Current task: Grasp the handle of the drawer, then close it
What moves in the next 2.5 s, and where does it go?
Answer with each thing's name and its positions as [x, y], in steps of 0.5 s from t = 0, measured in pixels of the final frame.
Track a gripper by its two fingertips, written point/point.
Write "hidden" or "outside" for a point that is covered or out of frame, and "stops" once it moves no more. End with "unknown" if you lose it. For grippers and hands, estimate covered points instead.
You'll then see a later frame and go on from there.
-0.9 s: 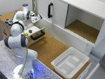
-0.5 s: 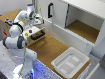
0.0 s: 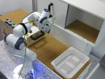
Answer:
wooden drawer with black handle: [32, 35] [32, 35] [32, 35] [32, 34] [28, 31] [25, 28]
gripper: [46, 31]/[40, 28] [48, 36]/[44, 32] [47, 38]/[44, 36] [43, 36]/[43, 36] [38, 33]/[38, 33] [33, 30]/[33, 30]

